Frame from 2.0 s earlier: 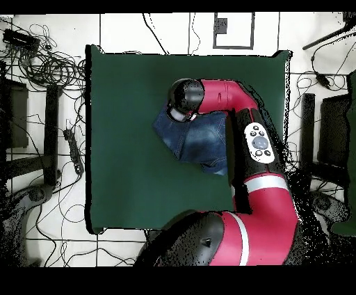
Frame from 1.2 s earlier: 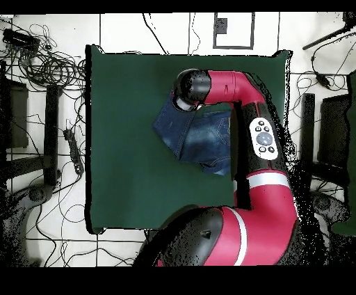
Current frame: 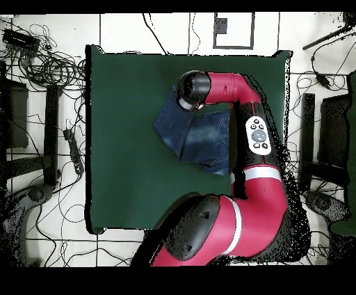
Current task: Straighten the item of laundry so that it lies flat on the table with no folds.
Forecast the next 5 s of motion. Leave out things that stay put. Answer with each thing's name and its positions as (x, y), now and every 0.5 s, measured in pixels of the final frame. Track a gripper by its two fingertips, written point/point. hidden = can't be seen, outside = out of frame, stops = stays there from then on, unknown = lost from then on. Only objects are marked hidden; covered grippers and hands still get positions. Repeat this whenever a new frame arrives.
gripper: (187, 98)/(195, 105) (194, 101)/(194, 101) (193, 101)/(193, 101) (189, 101)/(189, 101) (181, 102)/(181, 102) (175, 109)/(175, 109) (168, 116)/(168, 116) (154, 117)/(154, 117) (145, 116)/(145, 116) (139, 123)/(139, 123) (133, 133)/(133, 133)

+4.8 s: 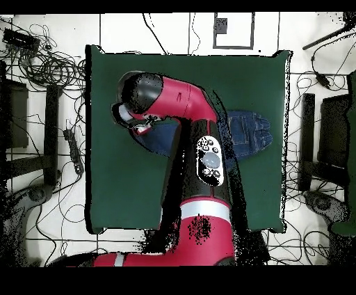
gripper: (136, 128)/(136, 128) (133, 133)/(133, 133) (129, 131)/(129, 131) (124, 125)/(130, 135) (124, 125)/(130, 135) (139, 127)/(145, 137) (175, 128)/(181, 137) (196, 128)/(201, 137) (197, 128)/(203, 137) (194, 125)/(201, 135) (196, 124)/(202, 134)

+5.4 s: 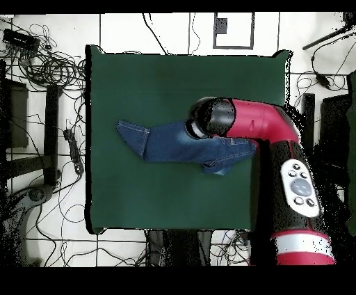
gripper: (205, 118)/(213, 127) (235, 110)/(245, 119) (238, 108)/(248, 117) (235, 108)/(246, 116) (232, 107)/(243, 115) (229, 106)/(239, 114) (229, 106)/(240, 113) (228, 109)/(238, 116) stops

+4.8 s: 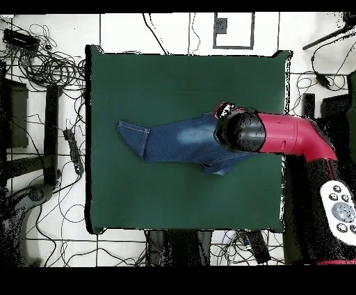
gripper: (229, 110)/(239, 117) (228, 108)/(238, 115) (228, 107)/(238, 113) (226, 112)/(235, 118) (216, 124)/(225, 129) (215, 125)/(224, 131) (217, 124)/(227, 129) (218, 123)/(227, 128) (214, 124)/(224, 129) (206, 130)/(215, 134) (203, 136)/(212, 141)

